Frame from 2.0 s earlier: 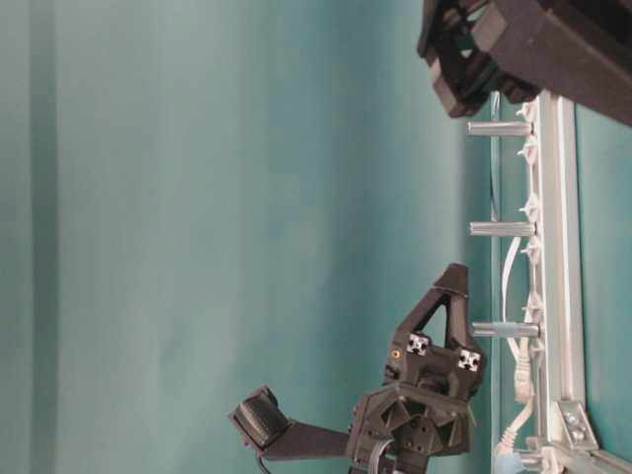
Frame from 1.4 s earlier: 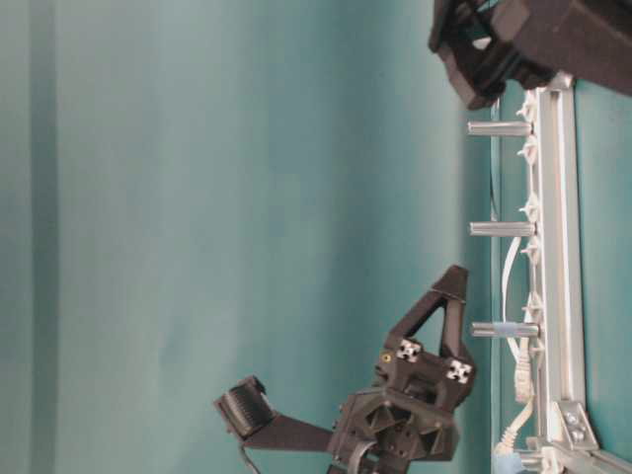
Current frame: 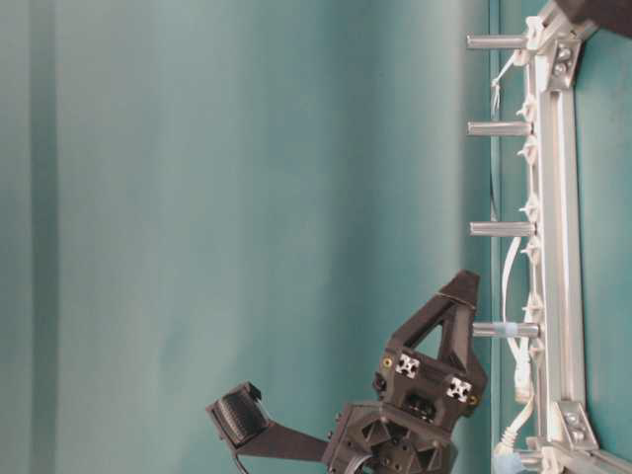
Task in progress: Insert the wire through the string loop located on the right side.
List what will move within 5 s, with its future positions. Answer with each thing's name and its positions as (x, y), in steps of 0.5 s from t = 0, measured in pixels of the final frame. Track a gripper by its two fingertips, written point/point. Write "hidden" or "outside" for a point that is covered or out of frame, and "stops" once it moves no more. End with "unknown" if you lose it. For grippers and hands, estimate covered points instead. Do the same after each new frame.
left gripper: (471, 272)/(470, 274) (478, 272)/(476, 274) (484, 273)/(482, 274) (486, 273)/(484, 275) (486, 273)/(484, 275) (483, 274)/(481, 276) (470, 281)/(469, 283) (468, 285)/(467, 287) stops

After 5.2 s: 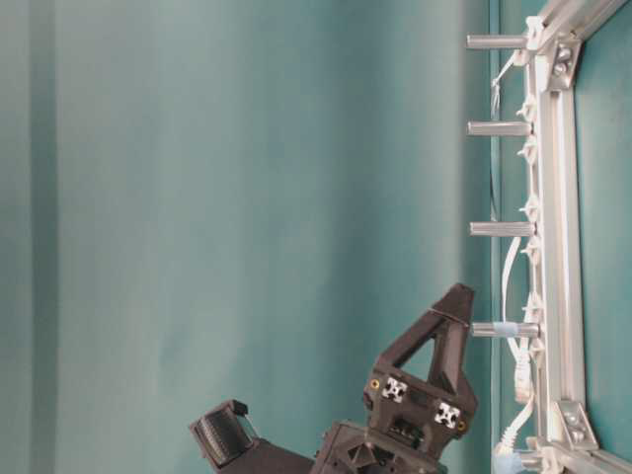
left gripper: (467, 285)/(465, 287) (465, 284)/(463, 286) (465, 284)/(463, 285) (465, 284)/(463, 285) (465, 284)/(463, 285) (465, 284)/(463, 285) (465, 284)/(463, 285) (465, 284)/(463, 285) (472, 288)/(469, 289) (493, 293)/(489, 292) (536, 297)/(529, 294)

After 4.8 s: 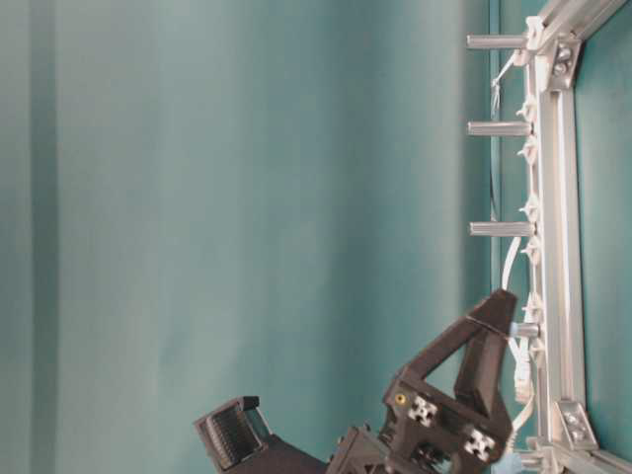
left gripper: (510, 293)/(505, 292) (569, 301)/(559, 296) outside outside outside outside outside outside outside outside outside

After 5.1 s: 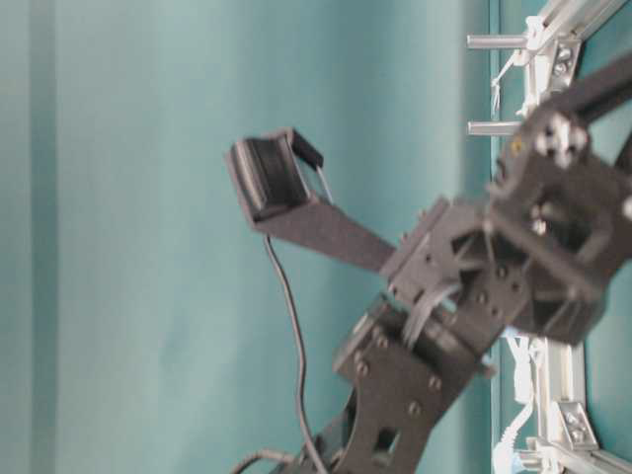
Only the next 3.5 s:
black wire: hidden (628, 163) (601, 250) hidden hidden hidden hidden hidden
left gripper: outside (630, 202)/(628, 190) (605, 383)/(591, 374) outside outside outside outside outside

